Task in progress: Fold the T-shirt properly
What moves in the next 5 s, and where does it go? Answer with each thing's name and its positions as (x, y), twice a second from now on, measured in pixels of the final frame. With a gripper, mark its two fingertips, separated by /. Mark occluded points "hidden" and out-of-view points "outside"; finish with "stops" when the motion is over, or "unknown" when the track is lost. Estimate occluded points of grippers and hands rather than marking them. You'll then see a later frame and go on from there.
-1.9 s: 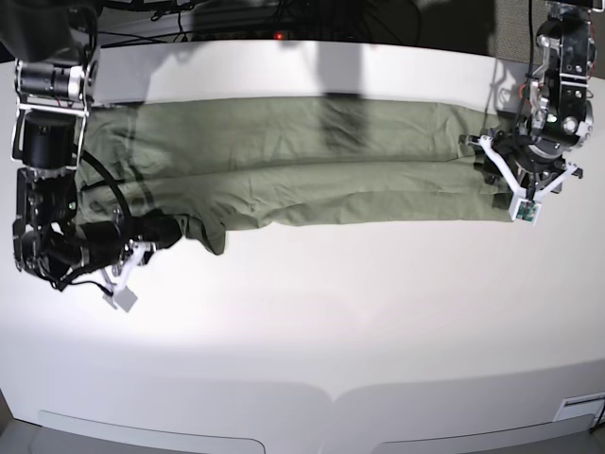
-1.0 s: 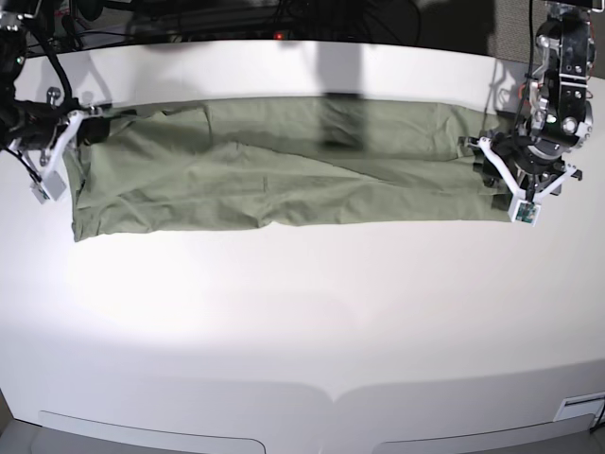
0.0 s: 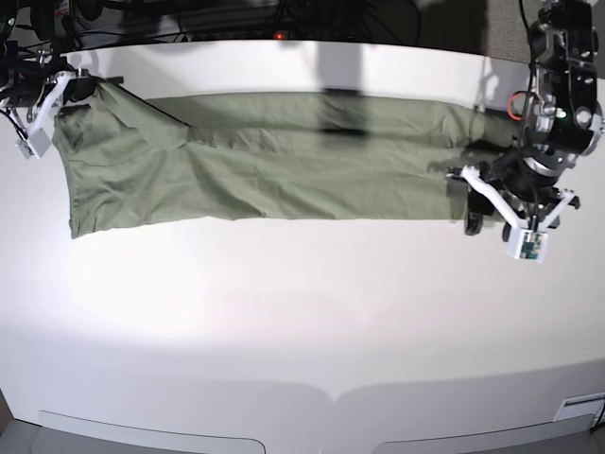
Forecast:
olive green T-shirt: (277, 157) (278, 157) (278, 158) (279, 158) (279, 158) (280, 159) (283, 174) (313, 207) (329, 214) (333, 214) (335, 215)
robot's left gripper: (502, 237)/(471, 230) (483, 200)/(454, 196) (476, 200)/(447, 196) (477, 203)/(447, 199) (486, 212)/(457, 207) (431, 195)/(404, 183) (431, 189)/(407, 185) (457, 209)/(433, 207) (499, 212)/(475, 211) (501, 216)/(476, 214) (509, 225)/(484, 222)
robot's right gripper: (86, 96)/(85, 97) (86, 153)/(86, 153) (103, 213)/(102, 213) (127, 188)/(110, 191) (106, 238)/(86, 241) (118, 206)/(100, 210) (155, 184)/(135, 188) (192, 205)/(172, 210) (208, 218)/(188, 222) (200, 256)/(178, 263) (199, 277)/(175, 285)

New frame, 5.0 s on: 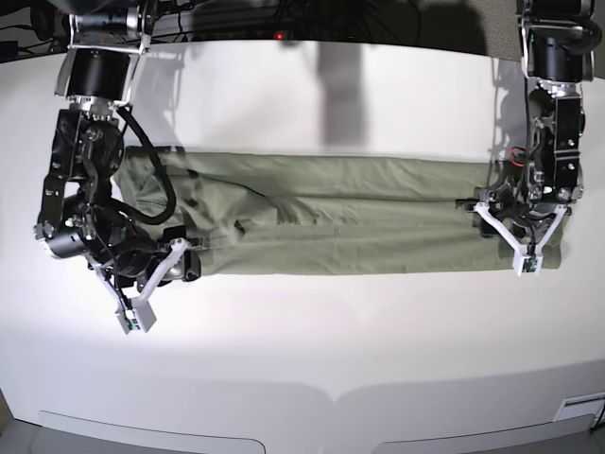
olive green T-shirt: (335, 215) (334, 213) (334, 213) (334, 213) (334, 213) (334, 213) (337, 216) (308, 217) (288, 217) (282, 216) (282, 216)
robot's left gripper: (509, 225)/(484, 222) (512, 249)/(474, 241) (578, 289)/(542, 279) (576, 224)/(551, 225) (548, 200)/(531, 210) (548, 207)/(531, 217) (542, 223)/(541, 224) (465, 250)/(463, 250) (374, 242)/(373, 241) (365, 232)/(350, 227) (387, 276)/(362, 264)
robot's right gripper: (199, 277)/(175, 285) (199, 277)/(175, 285) (198, 275)/(175, 283) (197, 269)/(174, 278) (197, 269)/(174, 277) (197, 269)/(174, 277) (198, 271)/(174, 279) (199, 285)/(175, 293) (194, 283)/(170, 291) (194, 283)/(170, 291) (138, 295)/(114, 298)

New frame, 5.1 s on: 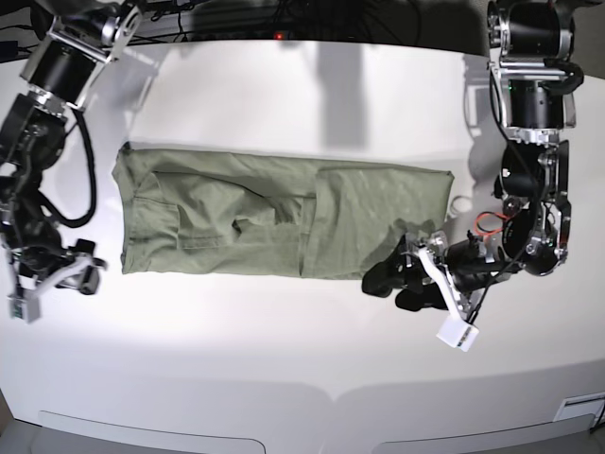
olive green T-shirt: (282, 216) (282, 216) (282, 216) (283, 215) (294, 218) (321, 226) (342, 229) (363, 232) (380, 232) (383, 222) (383, 222)
robot's left gripper: (395, 296)/(367, 281) (393, 321)/(360, 297) (380, 304)/(346, 278) (401, 254)/(366, 235) (400, 253)/(364, 233) (418, 297)/(381, 276) (526, 363)/(486, 348) (526, 357)/(486, 343) (526, 357)/(486, 343) (523, 360)/(483, 345) (522, 372)/(482, 359)
robot's right gripper: (105, 295)/(82, 295) (81, 228)/(57, 224) (123, 227)/(97, 221) (172, 224)/(148, 219) (180, 247)/(178, 247) (272, 276)/(270, 277) (362, 295)/(360, 295) (392, 268)/(389, 270) (442, 259)/(439, 262) (475, 250)/(465, 260) (419, 290)/(405, 301)

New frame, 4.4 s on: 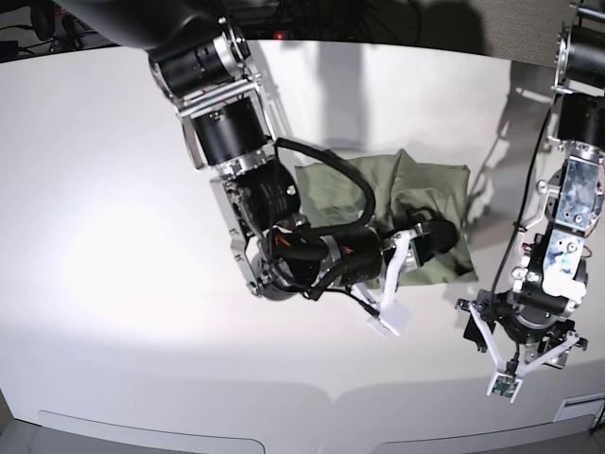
olive green T-shirt: (383, 222) (383, 222) (383, 222) (382, 225) (381, 233) (379, 241) (374, 236) (369, 222) (375, 208) (370, 185) (365, 189)
robot's left gripper: (525, 359)/(485, 345) (525, 370)/(485, 355) (421, 314)/(381, 290) (412, 202)/(374, 187) (418, 211)/(380, 195) (422, 236)/(387, 220) (433, 259)/(400, 240) (433, 246)/(399, 228) (423, 196)/(386, 176) (423, 192)/(387, 170) (425, 216)/(388, 194)
robot's right gripper: (465, 245)/(453, 255) (443, 272)/(429, 282) (373, 319)/(358, 330) (383, 290)/(370, 304) (355, 247)/(342, 259) (323, 222)/(312, 234) (356, 161)/(348, 176) (365, 130)/(358, 146) (346, 118)/(338, 133) (315, 95)/(308, 111) (311, 106)/(304, 124)

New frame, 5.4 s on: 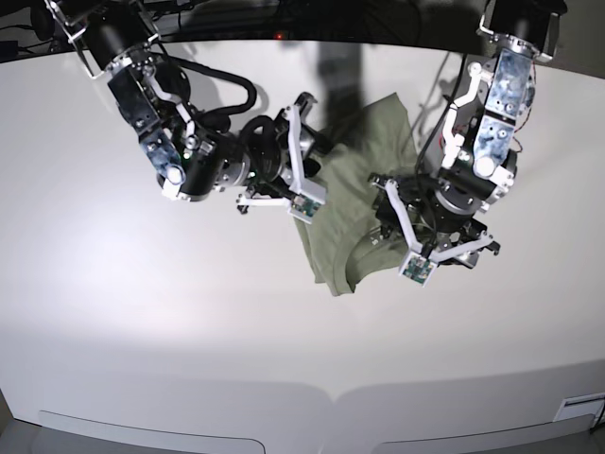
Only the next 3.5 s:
robot's left gripper: (428, 257)/(390, 235) (428, 264)/(389, 242) (511, 277)/(469, 270) (527, 159)/(482, 142) (512, 51)/(469, 32) outside outside outside
robot's right gripper: (330, 149)/(321, 167) (335, 150)/(325, 168) (227, 283)/(209, 295) (148, 153)/(130, 167) (141, 20)/(123, 33) outside outside outside

